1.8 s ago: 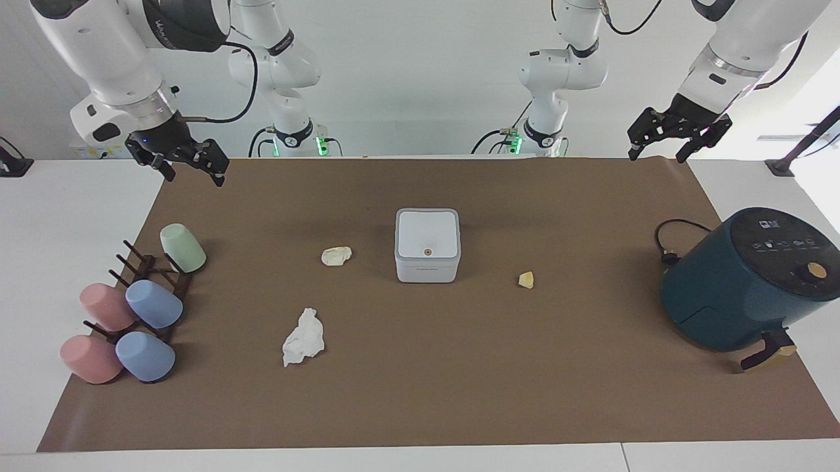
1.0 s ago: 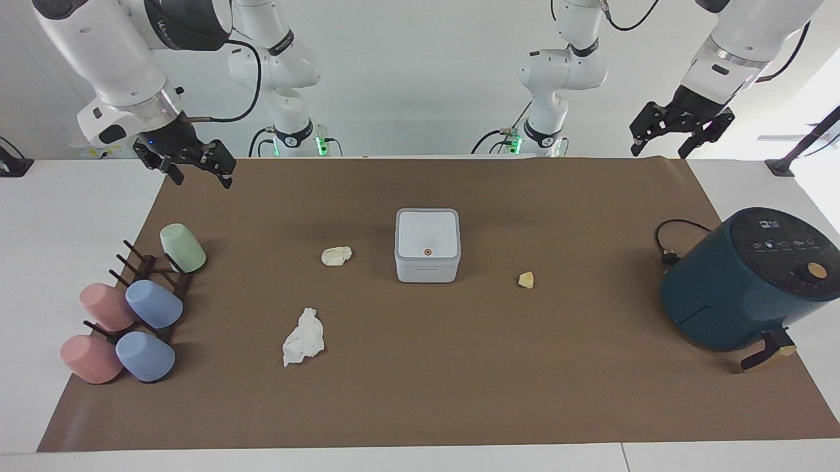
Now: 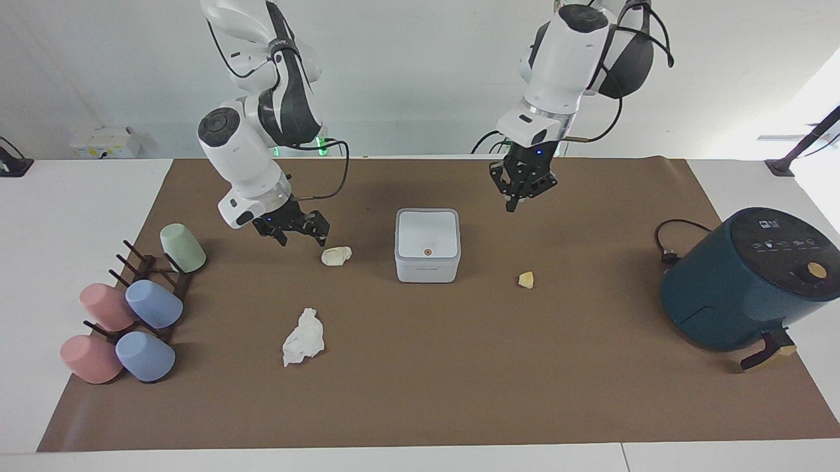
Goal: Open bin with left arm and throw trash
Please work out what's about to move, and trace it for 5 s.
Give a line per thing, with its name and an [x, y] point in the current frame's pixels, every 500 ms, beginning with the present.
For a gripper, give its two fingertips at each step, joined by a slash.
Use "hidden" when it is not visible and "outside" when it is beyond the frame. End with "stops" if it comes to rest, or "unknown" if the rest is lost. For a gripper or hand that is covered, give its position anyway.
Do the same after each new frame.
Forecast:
small cream paper wad: [336, 256] [336, 256] [336, 256] [336, 256] [337, 255] [332, 244] [362, 225] [418, 236] [411, 248] stops
small yellow scrap: [526, 279] [526, 279] [526, 279] [526, 279] [526, 279] [526, 279] [526, 279] [526, 279] [523, 278] [525, 265] [481, 247]
robot's left gripper: [509, 211]/[510, 211] [442, 246]/[443, 247] [427, 257]/[427, 257] [440, 232]/[441, 232] [509, 226]/[509, 226] [567, 225]/[598, 228] [568, 232]/[609, 236] [528, 272]/[564, 277] [511, 281]/[532, 283] [521, 269]/[524, 269] [483, 242]/[486, 242]
robot's right gripper: [286, 243]/[322, 244] [307, 249]/[339, 249] [317, 254]/[347, 254] [320, 256]/[348, 257] [324, 256]/[344, 256] [331, 250]/[332, 250] [363, 231]/[364, 231] [419, 240]/[419, 240] [410, 230]/[428, 234] [331, 252]/[371, 251] [289, 297]/[328, 293]

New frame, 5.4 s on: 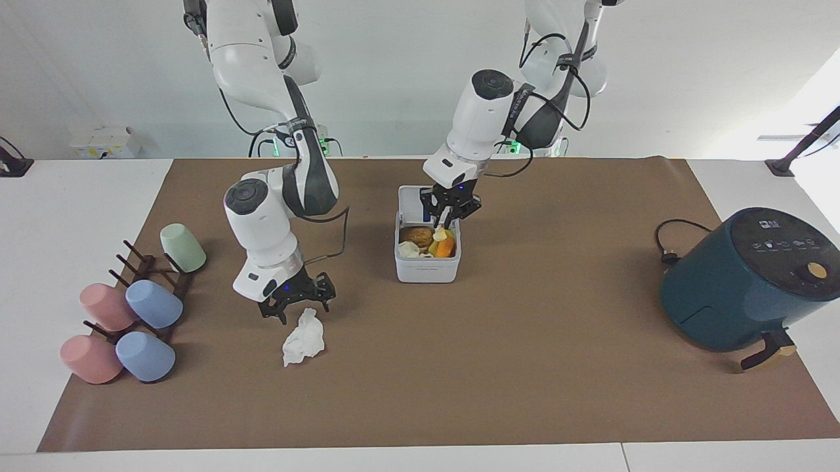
small yellow scrap: [440, 233] [421, 244] [421, 244] [421, 244] [421, 244] hidden hidden [421, 244] stops
crumpled white tissue: [303, 338] [303, 339] [304, 337] [324, 318] [395, 271] [425, 247] [432, 244] [438, 243] stops
robot's left gripper: [435, 228]/[444, 229] [426, 225]/[463, 229] [516, 231]/[555, 232] [607, 209]/[649, 210] [639, 184]/[683, 187] [640, 173]/[683, 176] stops
robot's right gripper: [286, 322]/[325, 310] [287, 333]/[325, 321] [300, 330]/[315, 326] [320, 305]/[323, 304] [423, 249]/[427, 249] [443, 232]/[446, 233] [436, 228]/[451, 237] [399, 233]/[432, 248] [303, 227]/[344, 235] [219, 164]/[267, 167] [212, 170]/[257, 174]

